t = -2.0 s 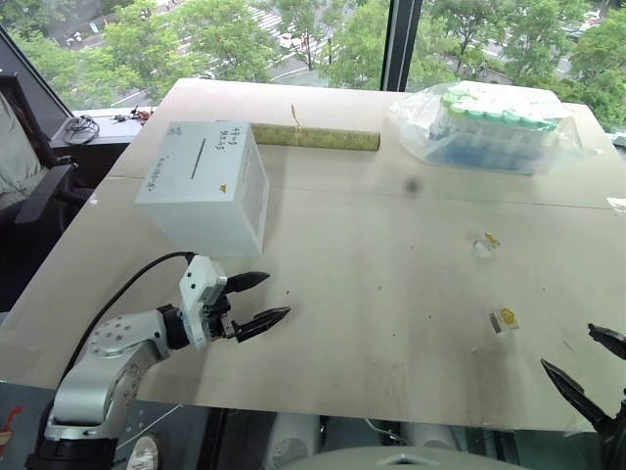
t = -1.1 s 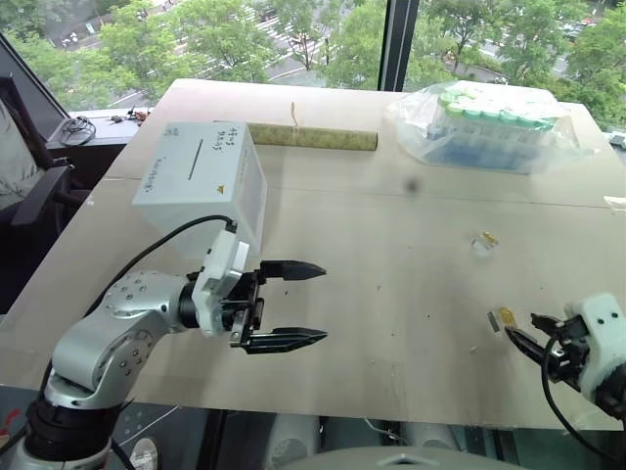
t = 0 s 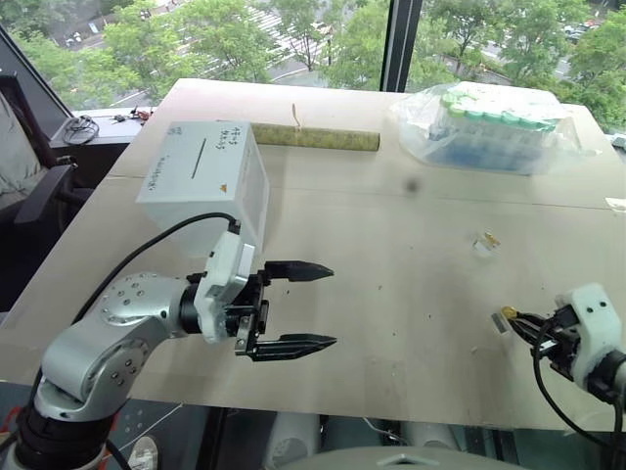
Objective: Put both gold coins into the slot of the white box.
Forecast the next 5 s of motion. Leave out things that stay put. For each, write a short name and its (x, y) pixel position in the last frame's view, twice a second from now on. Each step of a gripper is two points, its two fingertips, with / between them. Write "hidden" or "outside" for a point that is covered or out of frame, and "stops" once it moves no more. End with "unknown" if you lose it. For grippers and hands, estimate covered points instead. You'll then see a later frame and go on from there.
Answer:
gold coin: (510, 313) (510, 313) (510, 312) (482, 252) (428, 230) (414, 231) (411, 231) (409, 231) (406, 232) (400, 236) (398, 239)
left gripper: (335, 272)/(337, 340) (334, 274)/(338, 339) (333, 271)/(340, 334) (355, 222)/(364, 257) (387, 214)/(391, 236) (389, 219)/(391, 228) (394, 220)/(395, 234) (392, 232)/(392, 242) (392, 229)/(390, 256) (391, 236)/(396, 253) (391, 238)/(395, 252)
right gripper: (515, 313)/(508, 319) (513, 311)/(506, 316) (513, 310)/(507, 314) (488, 247)/(481, 254) (431, 224)/(425, 233) (417, 224)/(410, 235) (414, 223)/(408, 235) (412, 223)/(406, 234) (409, 224)/(403, 236) (404, 228)/(398, 240) (402, 231)/(396, 243)

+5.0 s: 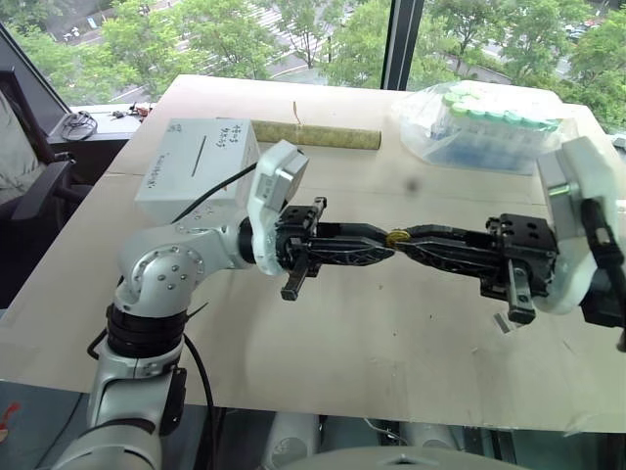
gold coin: (398, 239) (400, 240) (402, 240) (402, 242) (403, 243) (405, 240) (407, 238) (411, 235) (382, 202) (266, 99) (186, 117)
left gripper: (391, 238)/(395, 252) (393, 237)/(397, 251) (395, 236)/(399, 250) (396, 239)/(401, 254) (397, 240)/(403, 256) (399, 242)/(405, 253) (401, 240)/(405, 249) (403, 235)/(405, 242) (377, 204)/(378, 210) (263, 105)/(267, 108) (183, 121)/(188, 122)
right gripper: (402, 231)/(396, 243) (404, 232)/(398, 245) (406, 233)/(400, 246) (406, 234)/(400, 248) (407, 235)/(400, 249) (409, 233)/(402, 247) (407, 228)/(401, 253) (405, 219)/(399, 264) (424, 189)/(406, 245) (413, 135)/(389, 194) (411, 117)/(393, 179)

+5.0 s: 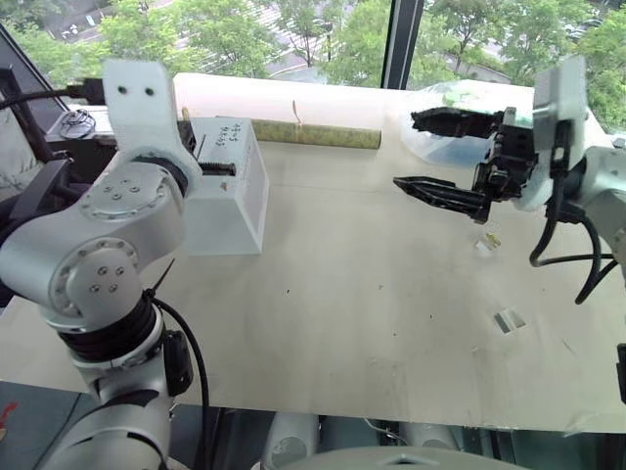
gold coin: (186, 117) (187, 141) (196, 150) hidden hidden hidden hidden hidden hidden hidden hidden
gold coin: (492, 239) (492, 239) (492, 239) hidden (492, 239) (492, 239) (492, 239) (492, 239) (492, 239) hidden (428, 159)
left gripper: (183, 121)/(188, 122) (184, 143)/(189, 144) (193, 153)/(198, 154) (252, 158)/(278, 172) (343, 216)/(362, 256) (364, 229)/(379, 275) (361, 226)/(378, 272) (357, 227)/(375, 271) (355, 231)/(372, 276) (353, 225)/(372, 269) (356, 183)/(373, 205)
right gripper: (411, 117)/(393, 179) (428, 107)/(411, 170) (433, 111)/(416, 173) (437, 160)/(417, 211) (487, 224)/(454, 253) (500, 233)/(485, 245) (493, 234)/(487, 239) (492, 235)/(486, 239) (493, 235)/(488, 239) (491, 228)/(487, 233) (445, 166)/(440, 172)

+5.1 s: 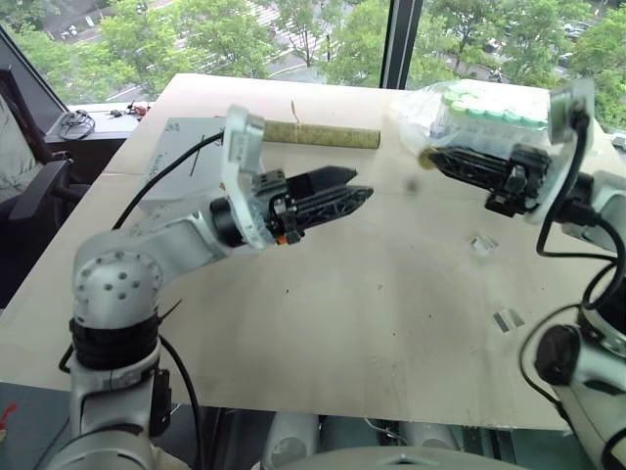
gold coin: (428, 159) (394, 164) (390, 164) (389, 167) (384, 170) (378, 169) (372, 169) (361, 162) hidden hidden (197, 146)
left gripper: (357, 172)/(374, 190) (379, 153)/(383, 161) (379, 161)/(384, 169) (377, 165)/(380, 170) (373, 169)/(375, 173) (371, 169)/(373, 174) (369, 170)/(371, 175) (327, 161)/(330, 165) (248, 151)/(252, 154) (187, 145)/(192, 145) (192, 145)/(203, 147)
right gripper: (433, 151)/(428, 157) (399, 151)/(393, 161) (395, 152)/(389, 162) (393, 154)/(387, 164) (390, 157)/(383, 169) (386, 154)/(379, 177) (383, 151)/(375, 185) (398, 139)/(383, 187) (418, 122)/(402, 183) (434, 109)/(419, 180) (439, 110)/(424, 183)

